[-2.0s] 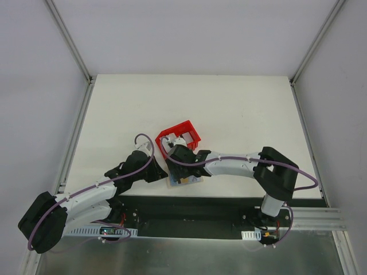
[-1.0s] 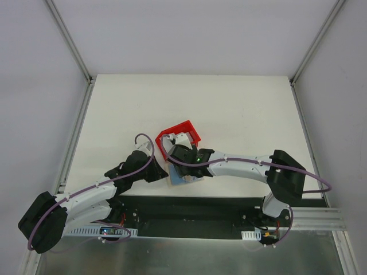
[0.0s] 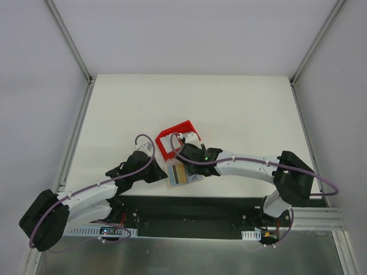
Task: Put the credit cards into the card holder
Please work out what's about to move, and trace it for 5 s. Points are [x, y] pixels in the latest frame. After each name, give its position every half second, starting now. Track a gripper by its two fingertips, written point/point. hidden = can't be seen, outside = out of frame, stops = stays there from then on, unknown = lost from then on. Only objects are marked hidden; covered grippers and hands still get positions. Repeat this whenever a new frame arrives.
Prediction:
gold credit card: [179, 174] [180, 174] [180, 174] [180, 174] [181, 174] [184, 173] [185, 172] [186, 171] [188, 170] stops
robot's right gripper: [191, 168]/[202, 163] [178, 173]/[191, 167] [175, 175]/[188, 168] [172, 176]/[185, 170] [172, 176]/[185, 170] [177, 173]/[188, 167] [180, 170]/[187, 166] [182, 168]/[185, 167] [187, 165]/[189, 164] [196, 170]/[201, 169] [182, 171]/[191, 168]

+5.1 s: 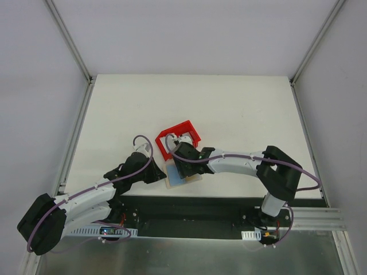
red plastic bin: [178, 140] [178, 140] [178, 140] [178, 140] [178, 140] [176, 141] [174, 142] [170, 143] stops
gold credit card: hidden hidden hidden hidden hidden hidden hidden [173, 140] [175, 138] [183, 138] [184, 153]
robot's right gripper: [182, 173]/[192, 169] [188, 170]/[193, 167] [178, 145]/[191, 140] [169, 137]/[183, 134] [167, 143]/[180, 140] [170, 140]/[176, 140] [171, 139]/[174, 139] [174, 138]/[174, 138] [176, 135]/[176, 135] [187, 140]/[187, 140] [188, 165]/[188, 165]

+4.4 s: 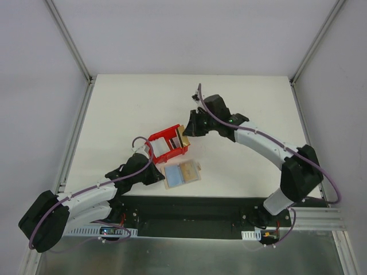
gold credit card: [182, 136] [184, 151] [185, 165] [184, 171] [182, 172] [180, 174] [176, 175] stops
robot's right gripper: [184, 134]/[184, 134] [189, 164]/[189, 164] [186, 166]/[186, 166] [186, 167]/[186, 167] [185, 170]/[185, 170] [182, 172]/[182, 172] [178, 173]/[178, 173] [179, 171]/[185, 171] [172, 174]/[177, 173] [177, 169]/[184, 167] [194, 171]/[204, 168]

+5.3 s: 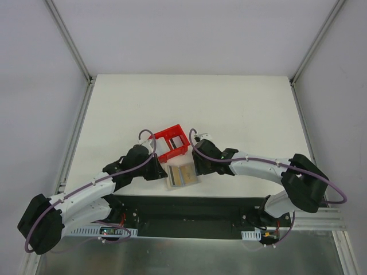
robot's left gripper: [167, 175]/[167, 175] [171, 171]/[171, 171] [184, 169]/[185, 169] [184, 173]/[195, 173] [182, 174]/[189, 175] [189, 177]/[195, 178] [188, 177]/[190, 177] [187, 177]/[190, 177] [183, 176]/[187, 176] [174, 177]/[180, 177] [175, 176]/[180, 176]
robot's right gripper: [197, 170]/[205, 168] [200, 168]/[200, 168] [200, 173]/[200, 173] [200, 171]/[201, 171] [200, 172]/[201, 172] [201, 172]/[201, 172] [201, 172]/[201, 172] [194, 171]/[194, 171] [187, 172]/[191, 171] [184, 172]/[190, 171] [188, 171]/[193, 170]

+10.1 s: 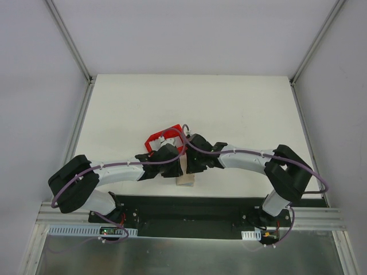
robot's left gripper: [178, 174]/[183, 174] [177, 174]/[183, 174] [176, 167]/[183, 167] [177, 166]/[183, 167] [179, 166]/[185, 167] [181, 167]/[186, 168] [181, 167]/[186, 168] [181, 167]/[187, 168] [181, 167]/[187, 168] [183, 164]/[190, 165] [184, 165]/[190, 166]
robot's right gripper: [188, 172]/[189, 172] [188, 172]/[189, 171] [190, 170]/[191, 170] [194, 168]/[196, 168] [195, 167]/[197, 166] [194, 167]/[196, 167] [192, 168]/[194, 168] [192, 168]/[193, 168] [192, 167]/[193, 167] stops

